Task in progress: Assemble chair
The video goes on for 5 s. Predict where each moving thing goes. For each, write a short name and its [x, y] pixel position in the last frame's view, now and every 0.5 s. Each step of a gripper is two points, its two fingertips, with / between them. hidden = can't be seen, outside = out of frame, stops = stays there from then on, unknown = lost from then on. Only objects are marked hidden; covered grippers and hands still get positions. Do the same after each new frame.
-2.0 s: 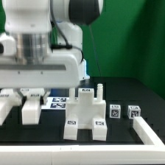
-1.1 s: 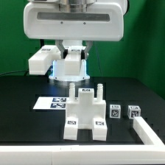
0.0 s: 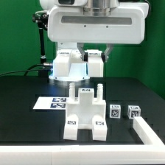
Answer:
white chair backrest: [80, 61] [85, 72] [85, 77] [85, 81] [83, 84] [75, 91] [70, 91] [64, 96] stops
white chair seat with legs: [86, 115] [86, 115] [85, 115] [84, 115] [82, 115] [74, 116] [70, 117] [64, 118] stops
gripper: [88, 61]/[100, 61] [94, 71]/[106, 71] [94, 77]/[106, 78] [94, 82]/[106, 83] [94, 83]/[106, 84] [82, 92]/[94, 93] [80, 93]/[92, 93] [74, 93]/[98, 93] [72, 93]/[99, 94] [73, 92]/[100, 92] [103, 70]/[129, 70]

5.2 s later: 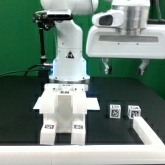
white cube nut with markers: [134, 112] [134, 112] [134, 112] [134, 112] [134, 112] [136, 112] [140, 112] [137, 107] [121, 81] [115, 69] [104, 64]
gripper: [112, 74]/[137, 74] [114, 77]/[139, 78] [125, 96]/[148, 96] [126, 106]/[149, 106] [130, 107]/[153, 108] [130, 110]/[152, 110] [136, 110]/[146, 110] [136, 110]/[146, 110] [114, 76]/[124, 76] [110, 67]/[121, 66] [96, 60]/[107, 60]

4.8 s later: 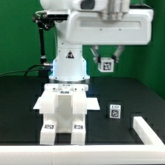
white chair seat with legs: [64, 118] [64, 118] [64, 118] [64, 118] [64, 118] [64, 118] [63, 118] [63, 118] [64, 118] [65, 118] [67, 119]
white cube nut with markers: [106, 65] [100, 62] [100, 62] [93, 69] [86, 75] [80, 81] [79, 82] [78, 83] [77, 83] [79, 83] [80, 83]
gripper: [108, 66]/[119, 66] [96, 60]/[107, 60] [96, 60]/[107, 60] [85, 61]/[96, 61] [74, 75]/[85, 75] [74, 79]/[85, 78] [72, 80]/[84, 80] [72, 81]/[84, 80] [65, 81]/[91, 80] [65, 81]/[91, 80] [68, 84]/[90, 83]

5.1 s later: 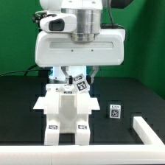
white cube nut with markers: [81, 83] [81, 83] [81, 83] [80, 84] [80, 84] [81, 84] [81, 84] [81, 84] [81, 84] [82, 84] [86, 83]
gripper: [71, 84]/[87, 83] [73, 83]/[86, 82] [73, 82]/[86, 82] [74, 82]/[86, 83] [75, 82]/[86, 83] [78, 81]/[87, 84] [69, 81]/[95, 83] [69, 81]/[97, 79] [64, 83]/[88, 79] [73, 86]/[97, 82] [80, 85]/[92, 83]

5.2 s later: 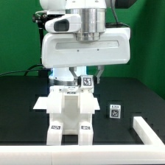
white chair backrest: [71, 97] [69, 98] [68, 99] [66, 100] [66, 100] [66, 100] [66, 100] [65, 100] [65, 100] [65, 100] [68, 101]
white chair seat with legs: [71, 119] [68, 120] [66, 122] [64, 123] [64, 123] [64, 123] [64, 123] [63, 123] [63, 123] [63, 123] [67, 124]
white cube nut with markers: [87, 82] [86, 84] [84, 85] [84, 86] [84, 86] [84, 86] [84, 86] [83, 86] [83, 86] [82, 86] [85, 87]
gripper: [81, 85]/[92, 84] [81, 86]/[93, 86] [76, 88]/[86, 89] [74, 87]/[92, 90] [72, 83]/[101, 81] [64, 85]/[92, 82] [68, 87]/[92, 84] [69, 90]/[93, 87] [73, 90]/[87, 88] [75, 90]/[86, 88] [78, 89]/[91, 89]

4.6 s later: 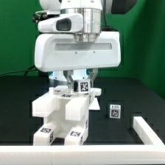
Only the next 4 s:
white chair backrest: [65, 100] [69, 101] stops
white chair seat with legs: [63, 123] [68, 124] [68, 124] [68, 124] [68, 124] [68, 124] [67, 124] stops
white cube nut with markers: [82, 86] [86, 87] [85, 88] [86, 88] [86, 88] [87, 88] [86, 89] stops
gripper: [75, 90]/[86, 88] [80, 89]/[92, 90] [80, 90]/[94, 91] [71, 90]/[99, 88] [72, 90]/[94, 86] [78, 89]/[91, 86] [79, 88]/[91, 87] [80, 88]/[92, 89] [75, 88]/[100, 89]

